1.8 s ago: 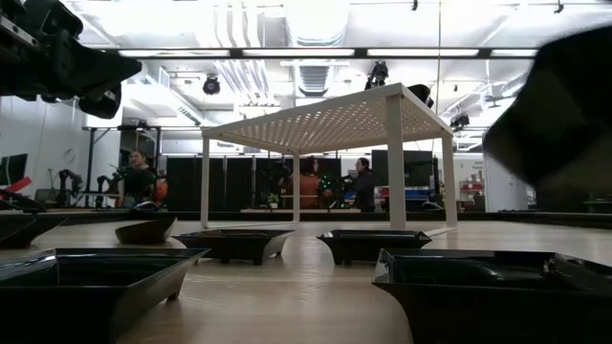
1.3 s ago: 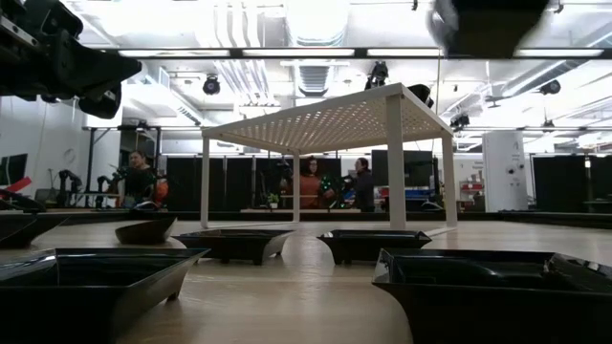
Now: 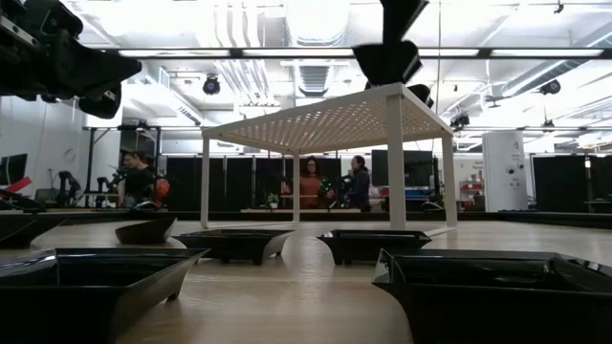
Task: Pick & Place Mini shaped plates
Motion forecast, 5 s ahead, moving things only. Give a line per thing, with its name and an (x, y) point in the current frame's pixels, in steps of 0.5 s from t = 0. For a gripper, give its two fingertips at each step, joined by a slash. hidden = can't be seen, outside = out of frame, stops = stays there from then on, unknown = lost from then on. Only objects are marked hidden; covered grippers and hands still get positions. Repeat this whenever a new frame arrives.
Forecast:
black square mini plate: (386, 64) (409, 66) (401, 75) (399, 84) hidden hidden hidden hidden hidden hidden hidden
robot's right gripper: (388, 64)/(388, 64) (409, 64)/(409, 64) (400, 76)/(400, 76) (398, 83)/(398, 83) (397, 91)/(397, 91) (391, 83)/(395, 81) (395, 60)/(397, 61) outside (437, 160)/(419, 153) (422, 214)/(405, 202) (415, 239)/(402, 229)

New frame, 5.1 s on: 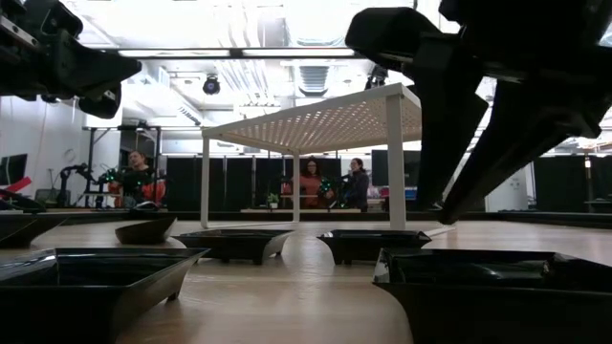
black square mini plate: (374, 246) (370, 246) (366, 246) (362, 241) (358, 219) (333, 121) (306, 35) (289, 23) (301, 75) (311, 97) hidden
robot's right gripper: (416, 247)/(403, 236) (413, 259)/(401, 248) (400, 259)/(388, 248) (392, 271)/(383, 261) (376, 244)/(376, 244) (340, 127)/(340, 127) (318, 18)/(318, 18) (297, 29)/(297, 29) (303, 78)/(303, 78) (310, 97)/(310, 97) (319, 108)/(319, 108)

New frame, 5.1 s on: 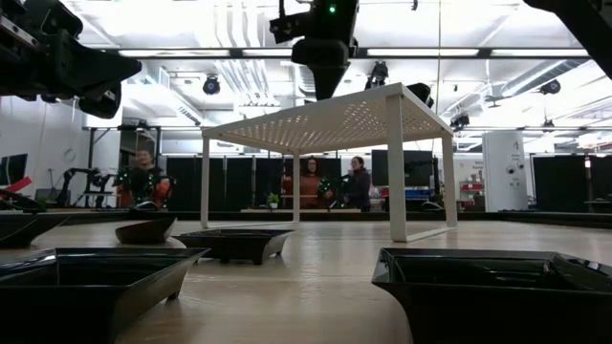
black square mini plate: (507, 298) (507, 298) (507, 298) (507, 298) (507, 298) (507, 298) (507, 298) (507, 298) (509, 295) (518, 286) (508, 292)
robot's right gripper: (321, 110)/(321, 110) (329, 123)/(329, 123) (328, 124)/(329, 122) (331, 97)/(331, 94) (357, 66)/(354, 67) outside (491, 103)/(444, 87) (589, 222)/(526, 192) outside/(549, 283) outside/(526, 311) outside/(518, 342)

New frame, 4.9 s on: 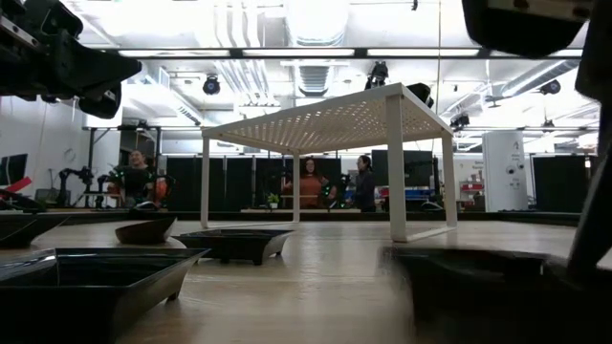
black square mini plate: (512, 292) (493, 290) (441, 217) (381, 127) (320, 36) (315, 41) (323, 70) (322, 86) (327, 91) (330, 102) hidden
robot's right gripper: outside/(519, 335) (525, 342)/(509, 329) (486, 289)/(486, 289) (428, 162)/(428, 162) (316, 20)/(316, 20) (310, 36)/(310, 36) (322, 70)/(322, 70) (321, 79)/(321, 79) (326, 87)/(326, 87) (327, 100)/(327, 100) (328, 105)/(328, 105)

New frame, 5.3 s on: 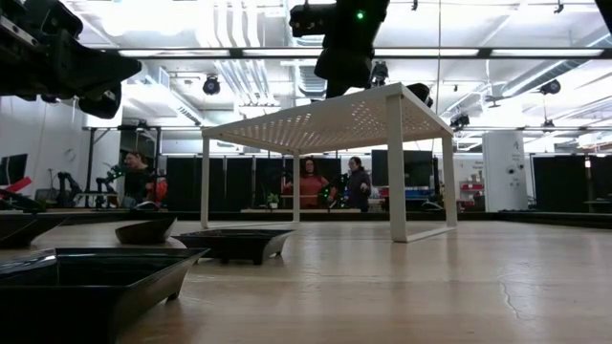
robot's right gripper: (328, 106)/(328, 106) (327, 107)/(328, 105) (315, 85)/(318, 79) (309, 56)/(309, 51) (280, 46)/(274, 44) (273, 79)/(267, 75) (301, 136)/(292, 127) (303, 184)/(290, 170) (264, 220)/(258, 207) (276, 239)/(266, 224) (274, 243)/(267, 231)

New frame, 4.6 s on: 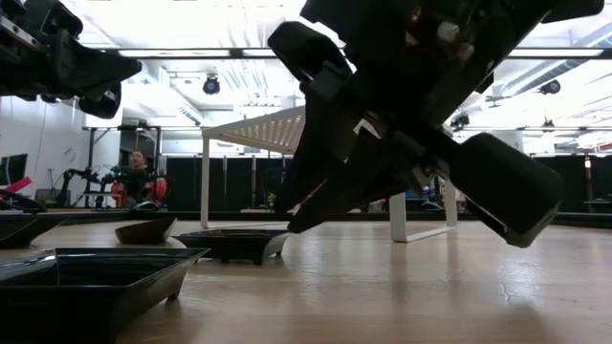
robot's right gripper: (278, 244)/(269, 229) (272, 241)/(265, 229) (270, 260)/(263, 248) (265, 252)/(259, 241) (261, 246)/(259, 243) (243, 212)/(243, 212) (267, 226)/(265, 224) (259, 235)/(249, 215) (263, 252)/(256, 238) (254, 245)/(247, 232) (256, 259)/(251, 249)

